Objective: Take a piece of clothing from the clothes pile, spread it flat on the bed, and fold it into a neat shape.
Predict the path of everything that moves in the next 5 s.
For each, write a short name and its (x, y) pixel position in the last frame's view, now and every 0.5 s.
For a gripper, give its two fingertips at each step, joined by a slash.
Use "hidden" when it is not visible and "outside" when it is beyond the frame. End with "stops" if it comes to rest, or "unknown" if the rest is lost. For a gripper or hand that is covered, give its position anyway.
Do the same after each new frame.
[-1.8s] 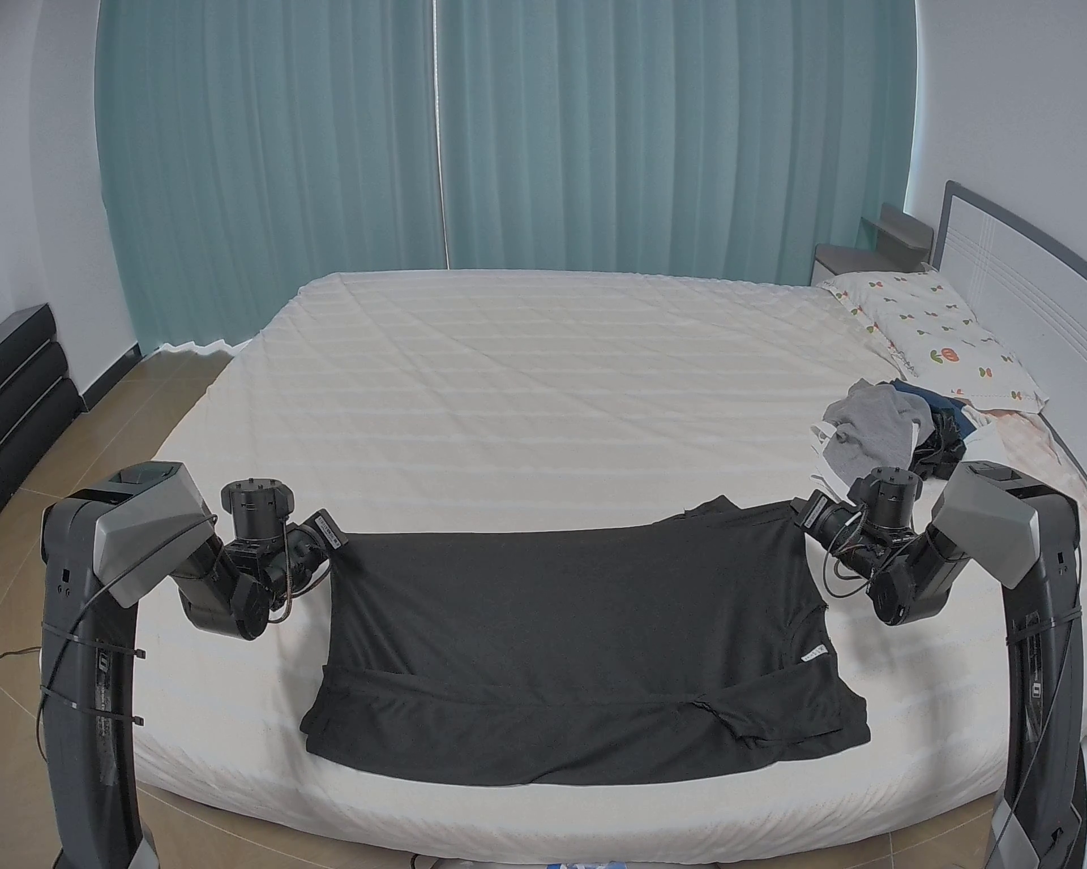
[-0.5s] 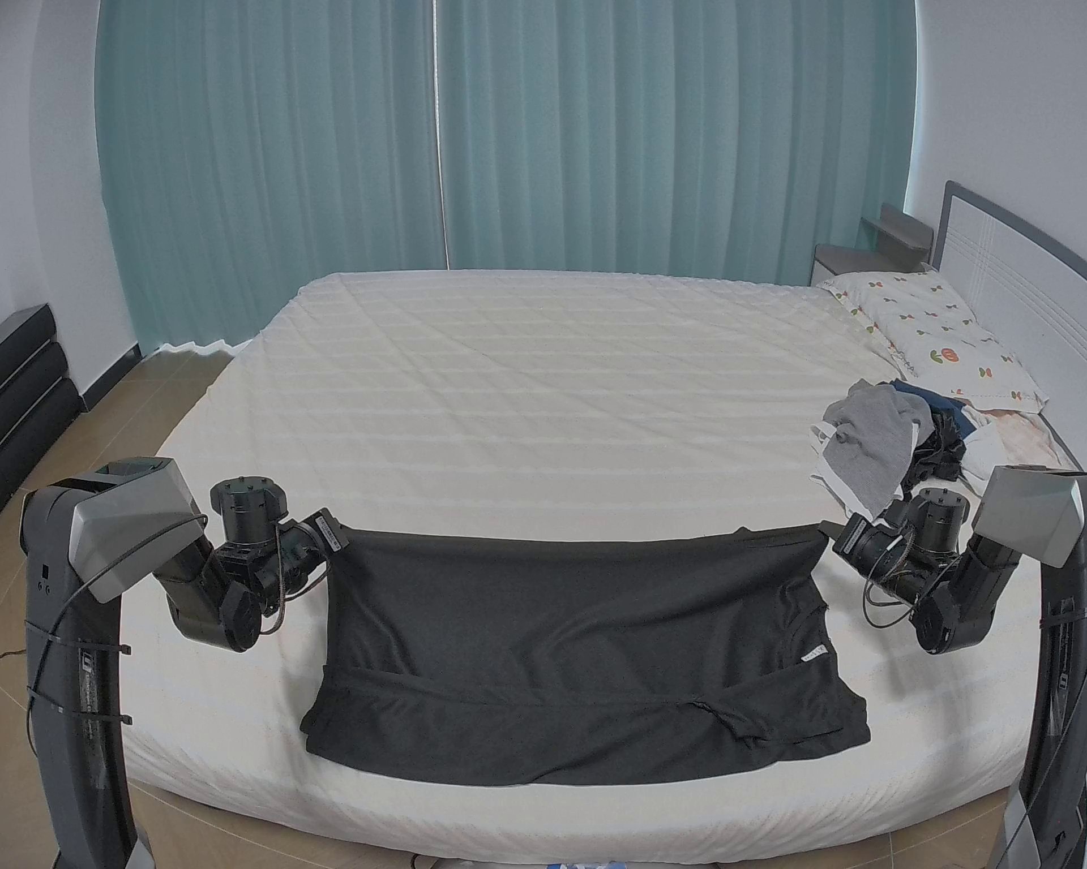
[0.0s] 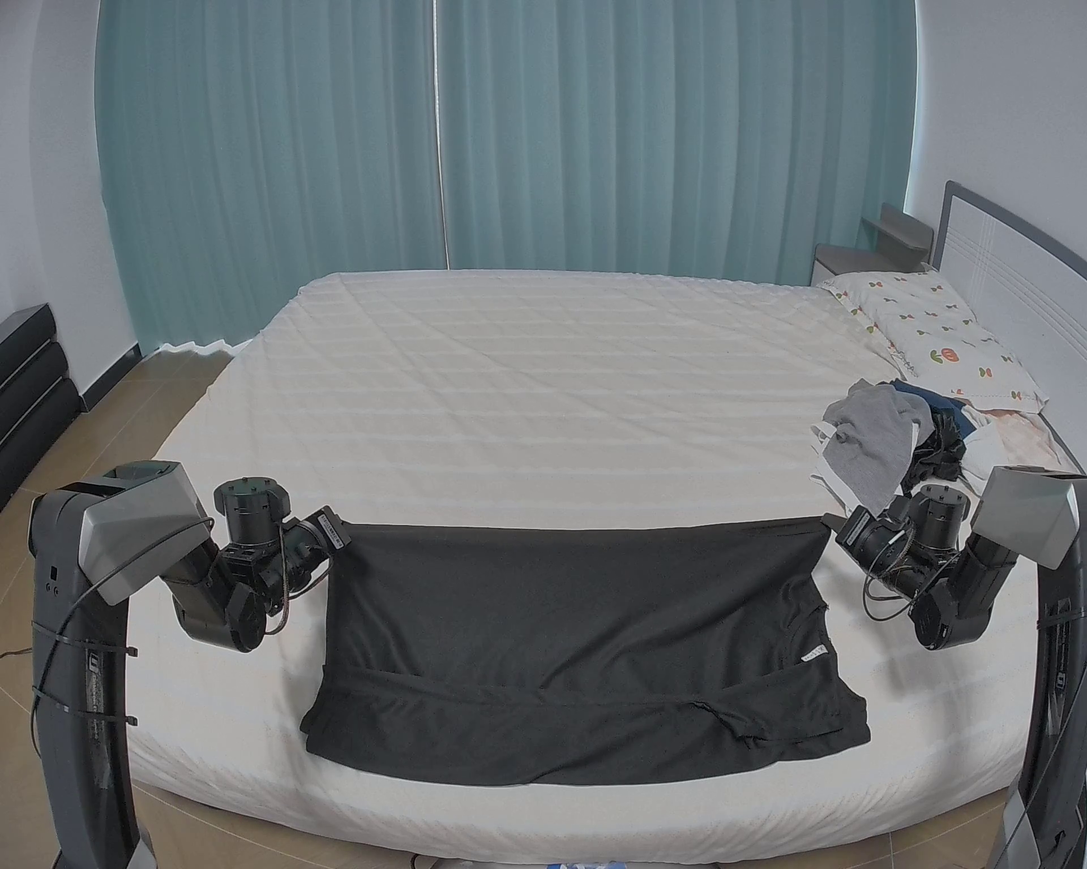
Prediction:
black T-shirt: (581, 648) (581, 650) (582, 662) (583, 674) (585, 683) stops
robot's left gripper: (332, 520)/(335, 518) (323, 523)/(326, 521) (324, 534)/(327, 533) (325, 557)/(328, 557) (320, 584)/(323, 584) (324, 614)/(327, 615) (330, 645)/(333, 646) (313, 641)/(353, 657) (299, 621)/(353, 632) (313, 601)/(363, 574) (327, 610)/(377, 580)
robot's right gripper: (830, 513)/(832, 515) (830, 517)/(832, 518) (835, 535)/(837, 537) (838, 559)/(839, 560) (834, 593)/(836, 594) (829, 629)/(831, 629) (828, 640)/(830, 639) (819, 647)/(833, 646) (818, 615)/(863, 615) (815, 577)/(850, 605) (808, 571)/(839, 606)

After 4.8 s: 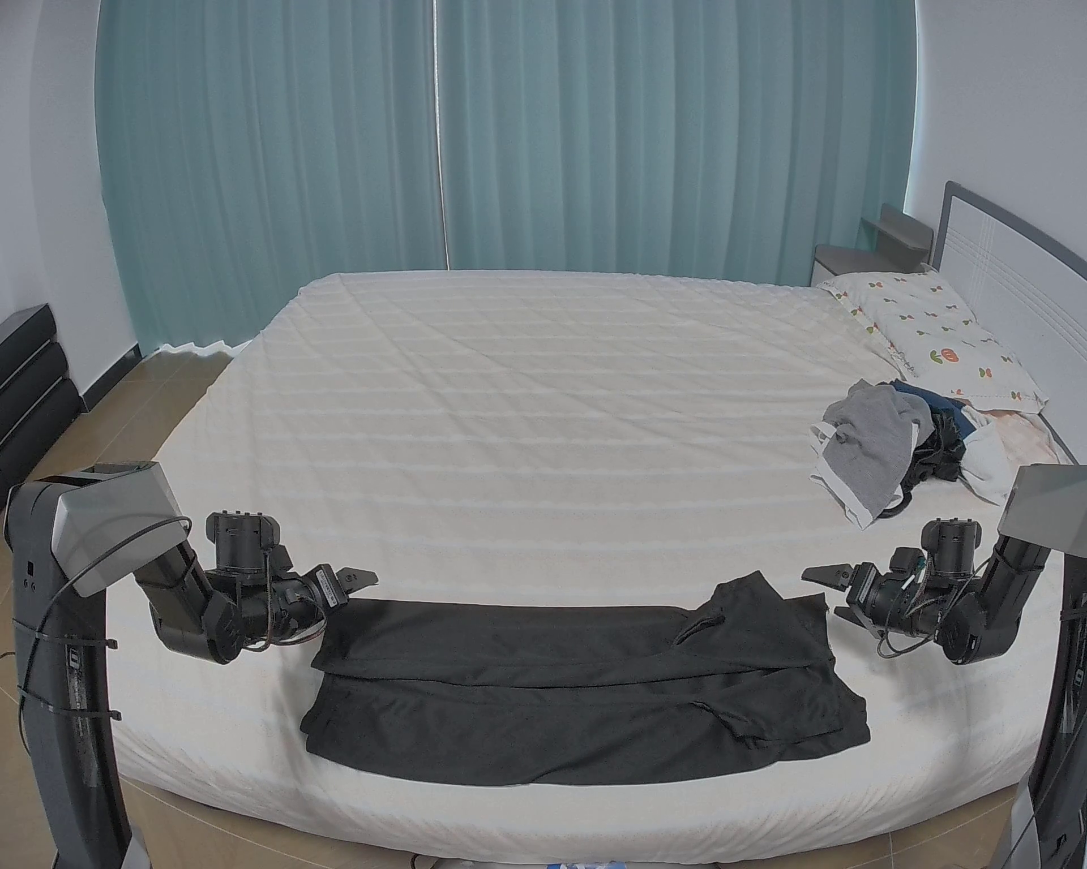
robot's left gripper: (326, 608)/(375, 577) (334, 604)/(364, 586) (335, 594)/(338, 592) (323, 594)/(351, 576) (338, 605)/(379, 582) (348, 589)/(351, 587) (345, 593)/(348, 591) (341, 586)/(344, 584) (342, 593)/(345, 591) (321, 611)/(368, 580) (321, 604)/(363, 565)
robot's right gripper: (808, 570)/(839, 605) (806, 574)/(837, 610) (802, 572)/(833, 607) (801, 574)/(833, 609) (800, 576)/(832, 610) (800, 574)/(832, 609) (794, 576)/(827, 610) (810, 591)/(812, 593) (817, 584)/(819, 586) (804, 555)/(838, 588) (759, 560)/(797, 587)

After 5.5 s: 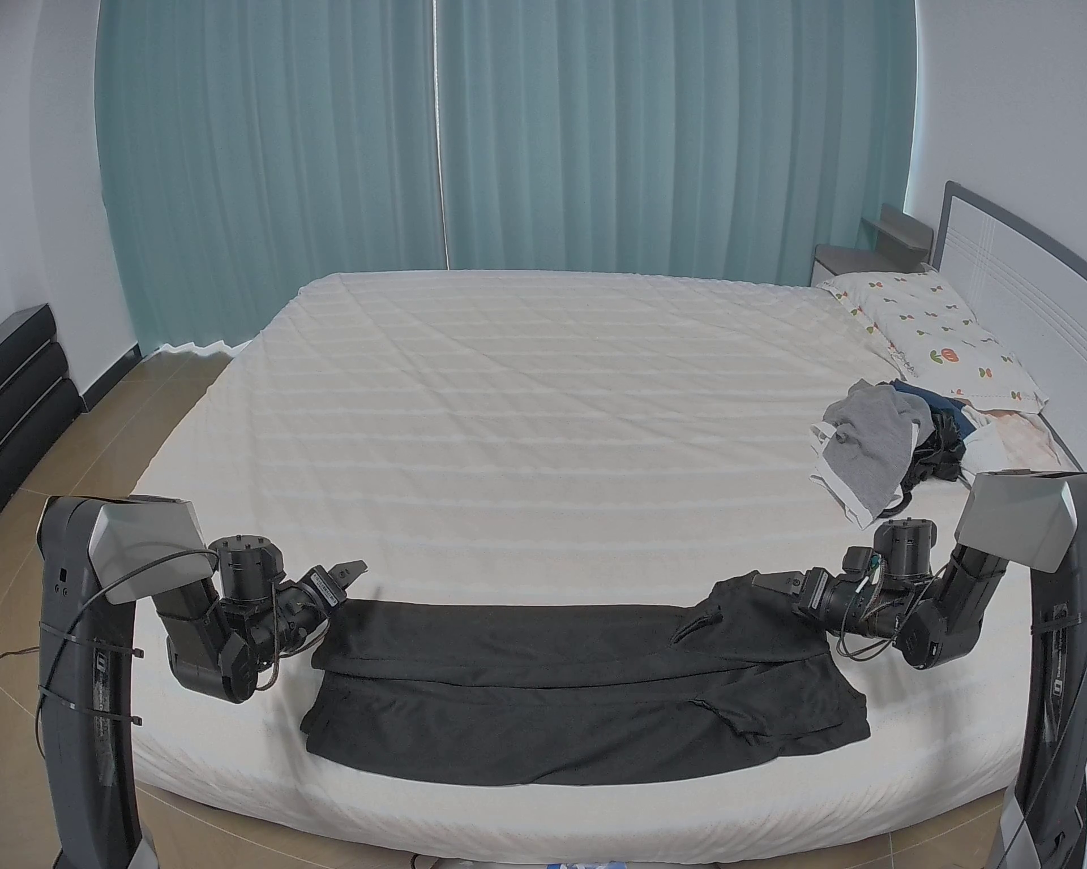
robot's right gripper: (758, 575)/(794, 602) (773, 595)/(781, 600) (796, 605)/(798, 607) (808, 613)/(810, 614) (812, 629)/(814, 629) (810, 638)/(812, 638) (795, 622)/(837, 624) (733, 604)/(780, 618) (699, 625)/(747, 639) (691, 598)/(734, 623) (685, 553)/(719, 589)

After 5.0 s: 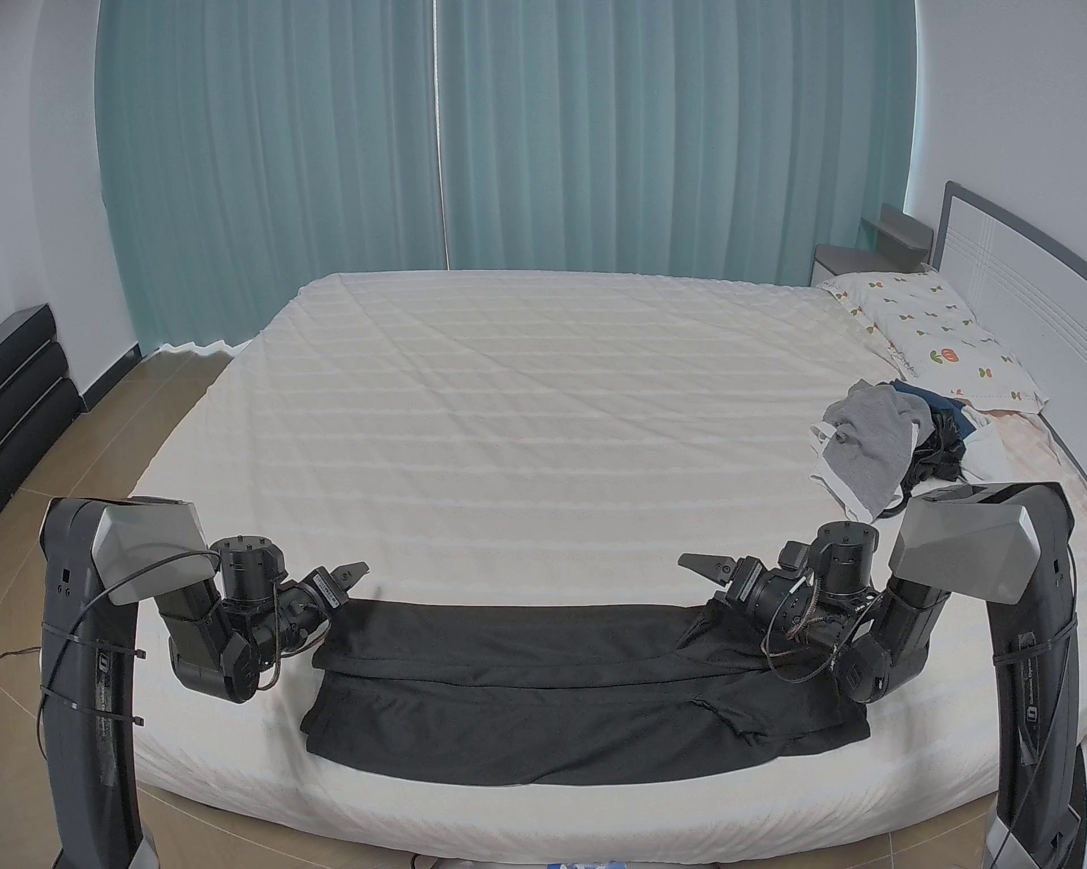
black T-shirt: (586, 686) (586, 686) (586, 686) (586, 686) (586, 686) (586, 686) (586, 686) (586, 686) (586, 686) (585, 675) (584, 664)
robot's left gripper: (320, 601)/(364, 566) (320, 601)/(363, 566) (320, 601)/(364, 566) (320, 601)/(363, 566) (320, 603)/(364, 567) (320, 604)/(363, 569) (320, 605)/(363, 570) (320, 605)/(363, 570) (313, 599)/(357, 563) (300, 603)/(347, 563) (298, 677)/(349, 640)
robot's right gripper: (685, 553)/(719, 589) (697, 568)/(733, 600) (676, 591)/(716, 617) (666, 579)/(705, 607) (682, 562)/(718, 590) (773, 567)/(812, 589) (775, 600)/(801, 613) (792, 616)/(797, 618) (780, 582)/(822, 601) (787, 590)/(829, 614) (800, 596)/(832, 639)

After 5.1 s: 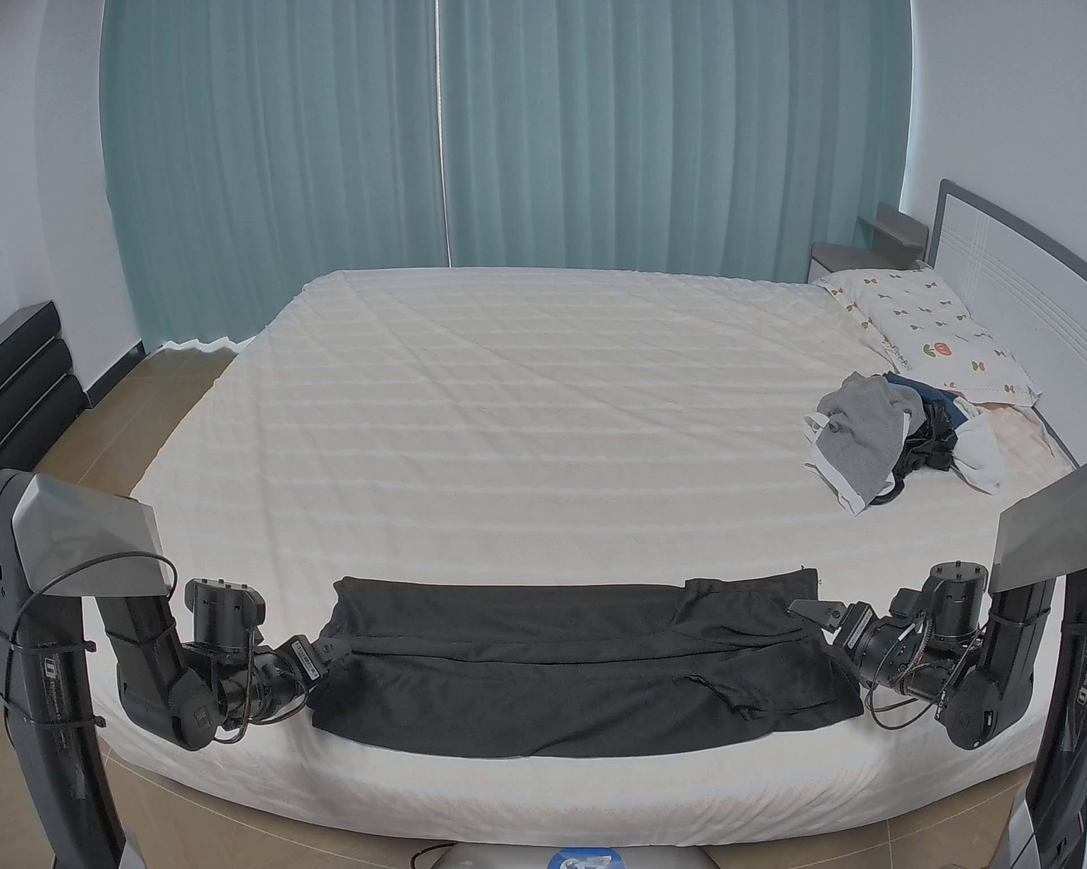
robot's left gripper: (295, 683)/(348, 647) (310, 700)/(362, 670) (319, 701)/(323, 699) (293, 706)/(340, 685) (283, 635)/(332, 592) (311, 633)/(373, 616) (323, 636)/(386, 626) (331, 646)/(393, 637) (361, 635)/(366, 635) (352, 636)/(357, 636) (352, 628)/(357, 627)
robot's right gripper: (797, 601)/(829, 643) (794, 616)/(827, 657) (801, 613)/(834, 654) (791, 625)/(827, 661) (788, 625)/(823, 662) (786, 629)/(821, 666) (782, 630)/(818, 666) (780, 633)/(816, 669) (780, 633)/(816, 669) (785, 629)/(820, 666) (807, 601)/(838, 641)

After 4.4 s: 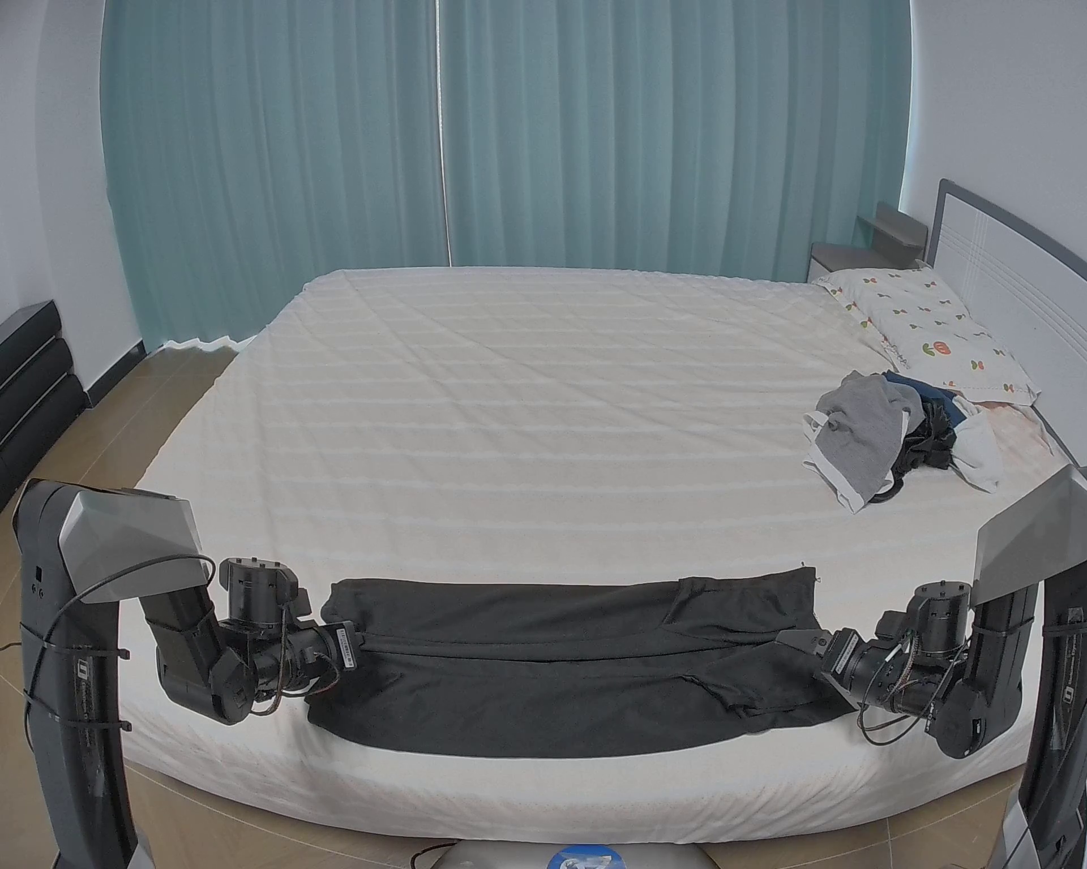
black T-shirt: (579, 662) (579, 662) (579, 662) (579, 662) (581, 647) (585, 637) (574, 639) (542, 643) (500, 643) (465, 646) (464, 652)
robot's left gripper: (352, 636)/(357, 635) (352, 632)/(357, 631) (355, 622)/(360, 620) (355, 619)/(360, 618) (358, 615)/(363, 613) (365, 596)/(369, 594) (389, 590)/(395, 589) (440, 576)/(446, 575) (498, 568)/(505, 567) (521, 575)/(528, 573) (506, 593)/(582, 570)
robot's right gripper: (782, 632)/(818, 668) (803, 606)/(835, 645) (814, 590)/(841, 635) (813, 590)/(840, 635) (816, 588)/(843, 633) (816, 588)/(842, 633) (821, 586)/(845, 633) (824, 589)/(845, 637) (819, 597)/(841, 645) stops

